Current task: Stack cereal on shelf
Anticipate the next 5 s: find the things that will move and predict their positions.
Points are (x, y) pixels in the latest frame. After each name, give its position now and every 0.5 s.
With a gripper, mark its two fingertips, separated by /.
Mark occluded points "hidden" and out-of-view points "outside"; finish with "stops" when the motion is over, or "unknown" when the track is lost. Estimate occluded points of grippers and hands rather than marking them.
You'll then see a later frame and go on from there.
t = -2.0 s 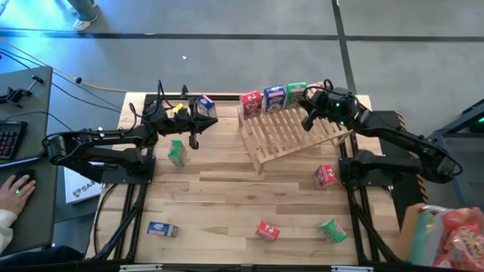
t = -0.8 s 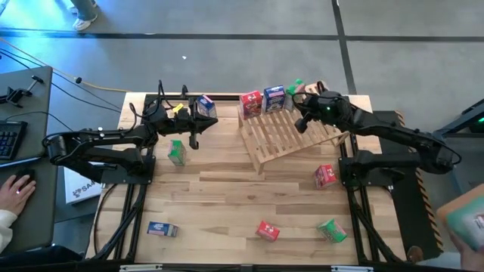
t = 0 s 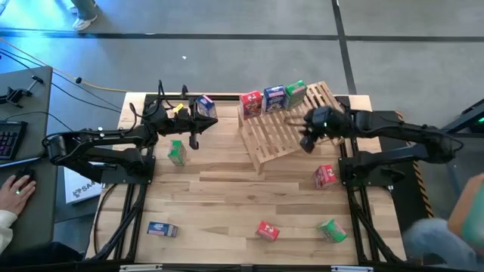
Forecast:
red cereal box: (324, 177) hidden hidden (322, 177) (307, 176) (270, 155) (262, 135) (255, 115) stops
robot's right gripper: (299, 132)/(302, 127) (319, 165)/(330, 158) (320, 174)/(333, 170) (318, 176)/(328, 173) (308, 184)/(314, 179) (277, 157)/(278, 148) (268, 138)/(267, 129) (262, 129)/(261, 120) (259, 126)/(257, 117) (256, 123)/(255, 110) (257, 118)/(255, 105)

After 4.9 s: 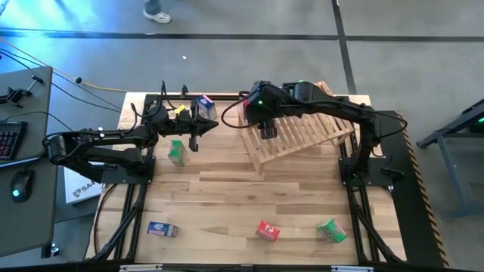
robot's left gripper: (219, 123)/(219, 123) (219, 123)/(219, 123) (219, 124)/(219, 124) (223, 135)/(224, 136) (204, 182)/(203, 184) (177, 214)/(177, 224) (162, 223)/(165, 237) (159, 223)/(161, 237) (154, 221)/(156, 235) (155, 223)/(156, 238) (156, 231)/(158, 245)
robot's right gripper: (254, 120)/(253, 107) (268, 124)/(268, 117) (265, 140)/(265, 140) (271, 150)/(271, 149) (272, 150)/(272, 150) (270, 151)/(270, 151) (270, 156)/(270, 156) stops

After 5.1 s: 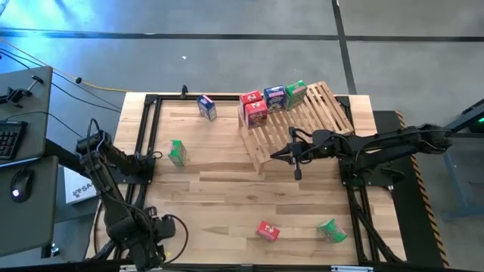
blue cereal box: hidden (163, 230) (163, 230) (163, 230) hidden hidden (157, 230) (157, 230) hidden hidden (226, 188)
robot's left gripper: (159, 234)/(161, 249) (157, 225)/(161, 243) (155, 222)/(157, 240) (151, 219)/(154, 237) (176, 212)/(178, 221) (176, 220)/(178, 225) (158, 221)/(165, 235) (149, 223)/(157, 236) (160, 222)/(165, 233) (182, 207)/(184, 214) (232, 179)/(233, 186)
robot's right gripper: (270, 157)/(270, 157) (270, 157)/(270, 157) (270, 157)/(270, 157) (271, 160)/(271, 160) (272, 166)/(272, 161) (272, 168)/(272, 159) stops

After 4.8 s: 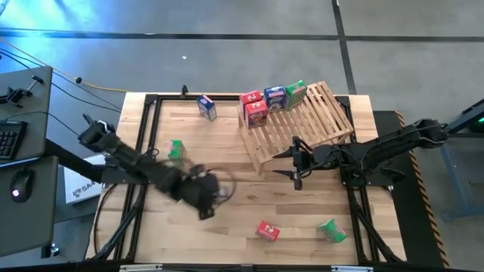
blue cereal box: (216, 195) (240, 177) (240, 181) (239, 182) (238, 182) (237, 182) (237, 182) (236, 184) (250, 162) (267, 133) (281, 110)
robot's left gripper: (215, 189)/(217, 196) (237, 172)/(237, 179) (240, 176)/(240, 184) (235, 178)/(235, 191) (222, 167)/(223, 177) (219, 174)/(219, 180) stops
robot's right gripper: (273, 170)/(272, 159) (273, 171)/(273, 159) (273, 170)/(273, 158) (271, 183)/(270, 167) (245, 189)/(245, 172) (235, 189)/(236, 173) (236, 189)/(237, 177) (235, 191)/(235, 182) (245, 178)/(244, 169) (282, 127)/(283, 118) (281, 115)/(282, 107)

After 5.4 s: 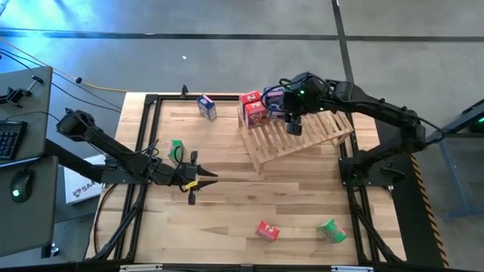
robot's left gripper: (218, 177)/(218, 181) (218, 177)/(218, 181) (218, 177)/(218, 181) (219, 172)/(219, 176) (220, 169)/(220, 173) (220, 169)/(220, 173) (220, 169)/(220, 173) (224, 166)/(224, 170) stops
robot's right gripper: (278, 116)/(279, 107) (276, 115)/(278, 104) (279, 109)/(282, 96) (294, 110)/(295, 107) (292, 100)/(293, 100) (288, 98)/(288, 98) (289, 94)/(289, 94) (293, 133)/(293, 132) (297, 190)/(297, 189) (324, 222)/(332, 210) (330, 233)/(341, 221)

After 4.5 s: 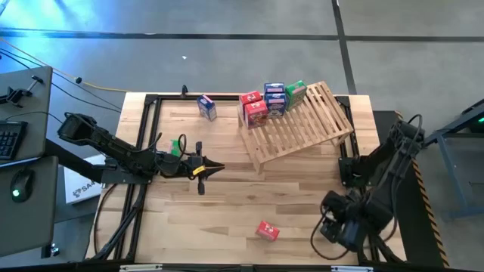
green cereal box: hidden (332, 231) (329, 231) hidden hidden (284, 146) hidden hidden hidden hidden (300, 108)
robot's right gripper: (324, 222)/(332, 210) (330, 233)/(341, 221) (328, 231)/(337, 222) (316, 224)/(319, 217) (297, 175)/(296, 166) (294, 133)/(292, 125) (297, 120)/(296, 112) (299, 119)/(298, 111) (307, 120)/(306, 113) (304, 119)/(303, 109) (306, 111)/(305, 100)

